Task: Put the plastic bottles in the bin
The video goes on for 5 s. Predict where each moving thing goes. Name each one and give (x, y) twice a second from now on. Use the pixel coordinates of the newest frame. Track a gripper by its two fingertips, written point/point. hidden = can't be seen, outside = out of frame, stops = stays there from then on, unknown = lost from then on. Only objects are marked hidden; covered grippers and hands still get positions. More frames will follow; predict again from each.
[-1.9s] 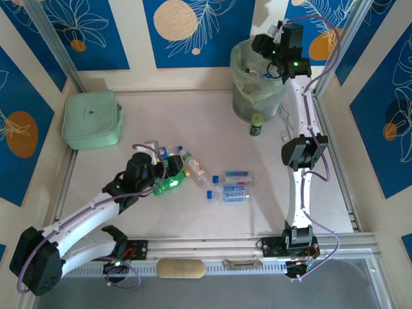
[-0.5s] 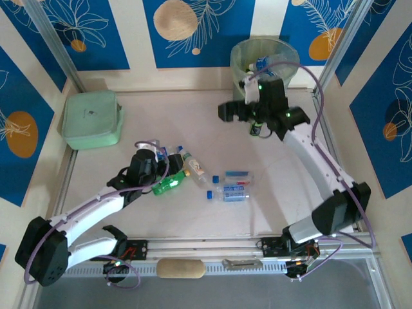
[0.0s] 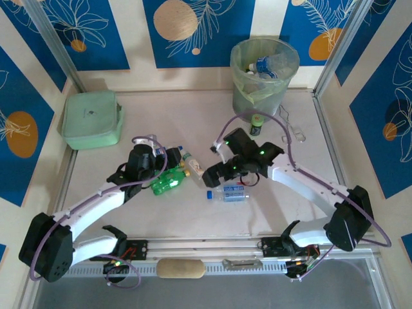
clear water bottle with blue label: (229, 194) (229, 194) (229, 194) (229, 196) (229, 199) (226, 203) (219, 184) (229, 110) (247, 49) (254, 51) (251, 61)
robot's left gripper: (157, 156)/(176, 151) (153, 155)/(172, 149) (152, 155)/(170, 148) (152, 155)/(170, 148) (153, 154)/(171, 147) (152, 154)/(169, 146) (149, 153)/(167, 145) (144, 152)/(161, 143) (146, 154)/(164, 148) (143, 157)/(162, 151) (142, 158)/(161, 153)
robot's right gripper: (207, 179)/(225, 169) (219, 205)/(236, 189) (222, 199)/(237, 181) (220, 203)/(235, 185) (221, 208)/(234, 192) (221, 209)/(231, 197) (215, 198)/(224, 189) (220, 116)/(231, 113) (238, 50)/(249, 51) (251, 48)/(261, 51) (246, 49)/(261, 55)

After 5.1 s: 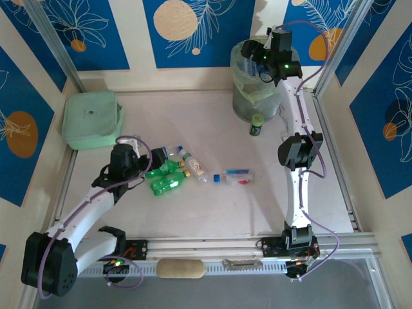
green bottle with yellow cap: (169, 183) (169, 183) (169, 183) (171, 184) (172, 186) (173, 185) (174, 184) (176, 167) (183, 146) (188, 142) (190, 142)
robot's left gripper: (142, 157)/(161, 152) (140, 159)/(160, 153) (139, 166)/(159, 161) (148, 174)/(167, 170) (161, 185)/(180, 185) (164, 188)/(182, 191) (166, 189)/(178, 193) (168, 177)/(180, 181) (178, 154)/(189, 156) (186, 150)/(196, 153) (187, 151)/(198, 153)
robot's right gripper: (246, 48)/(262, 54) (249, 41)/(267, 48) (230, 80)/(252, 82) (234, 128)/(254, 131) (234, 123)/(253, 128) (236, 122)/(255, 128) (238, 123)/(256, 130) (231, 125)/(248, 133) (192, 138)/(206, 141) (184, 139)/(195, 141) (183, 141)/(192, 142)

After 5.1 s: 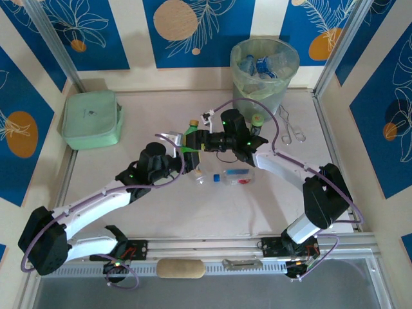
green bottle with yellow cap: (191, 142) (220, 124) (261, 78) (271, 47) (264, 55) (262, 65) (262, 68) stops
green bottle with yellow cap: hidden (162, 168) (162, 168) (162, 168) (162, 168) (162, 168) (162, 168) (162, 168) (163, 168) (166, 168) (170, 169)
robot's left gripper: (186, 150)/(199, 153) (168, 147)/(187, 146) (161, 159)/(178, 152) (162, 162)/(179, 155) (159, 164)/(177, 158) (153, 162)/(172, 156) (146, 160)/(165, 154) (139, 159)/(158, 152) (143, 162)/(163, 156) (151, 167)/(170, 163) (159, 177)/(177, 177)
robot's right gripper: (184, 141)/(191, 142) (213, 126)/(222, 129) (262, 71)/(272, 76) (268, 31)/(279, 37) (260, 48)/(270, 55) (259, 45)/(276, 55) (266, 36)/(288, 45) (231, 97)/(253, 98) (224, 133)/(244, 135) (221, 131)/(240, 134) (220, 131)/(239, 136)

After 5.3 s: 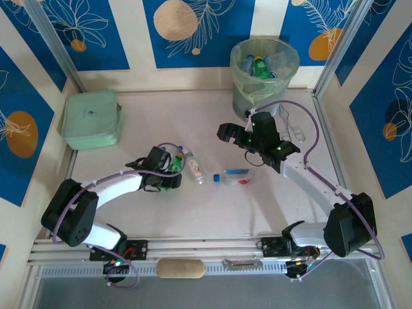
green bottle with yellow cap: (173, 170) (172, 160) (178, 144) (190, 136) (193, 138) (207, 136) (247, 105) (272, 49) (266, 50) (258, 60) (251, 60)
robot's left gripper: (161, 177)/(177, 180) (162, 175)/(174, 178) (170, 154)/(181, 154) (187, 148)/(196, 149) (190, 151)/(198, 152) (185, 150)/(201, 151) (166, 161)/(186, 156) (169, 161)/(188, 157) (153, 162)/(174, 158) (144, 163)/(165, 157) (136, 156)/(157, 150)
robot's right gripper: (221, 130)/(240, 136) (222, 130)/(240, 136) (202, 132)/(217, 137) (186, 139)/(199, 141) (186, 138)/(195, 140) (198, 136)/(207, 138) (244, 100)/(253, 105) (270, 36)/(281, 41) (262, 39)/(272, 45) (257, 47)/(274, 57) (262, 41)/(283, 51)

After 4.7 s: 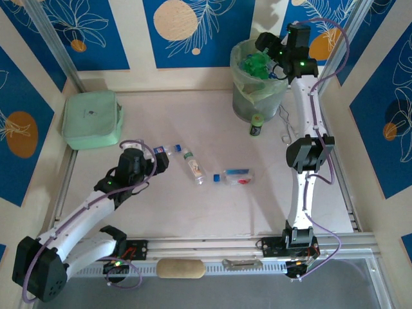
green bottle with yellow cap: (256, 63) (248, 58) stops
clear Pepsi bottle: (163, 152) (163, 153) (163, 153) (163, 154) (163, 157) (163, 160) (166, 159) (174, 152) (182, 145) (188, 140) (191, 140)
robot's left gripper: (141, 162)/(162, 156) (133, 150)/(153, 143) (139, 144)/(158, 138) (149, 138)/(168, 135) (151, 153)/(169, 150) (152, 161)/(172, 160) (154, 164)/(170, 166) (156, 163)/(167, 164) (175, 147)/(185, 149) (185, 147)/(194, 150) (187, 147)/(197, 150)
robot's right gripper: (262, 41)/(280, 53) (256, 49)/(278, 57) (239, 108)/(260, 113) (237, 129)/(256, 135) (234, 128)/(253, 135) (232, 129)/(250, 135) (230, 130)/(247, 138) (229, 131)/(247, 138) (205, 129)/(220, 134) (187, 133)/(201, 138) (185, 136)/(194, 139)

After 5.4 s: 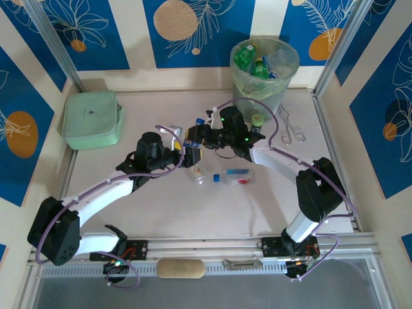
clear Pepsi bottle: (193, 139) (224, 120) (260, 68) (271, 52) (268, 58) (265, 64) (274, 68) stops
robot's left gripper: (184, 145)/(201, 151) (156, 144)/(175, 142) (152, 153)/(170, 147) (155, 156)/(172, 150) (154, 159)/(171, 152) (154, 159)/(171, 152) (155, 160)/(172, 154) (164, 168)/(182, 165) (181, 170)/(202, 169) (188, 168)/(209, 168) (190, 169)/(203, 170)
robot's right gripper: (187, 135)/(194, 138) (218, 115)/(225, 118) (258, 61)/(267, 64) (271, 40)/(281, 45) (266, 45)/(275, 51) (268, 41)/(284, 54) (267, 47)/(287, 57) (240, 104)/(261, 108) (237, 136)/(256, 143) (241, 135)/(259, 144) (244, 135)/(261, 145)

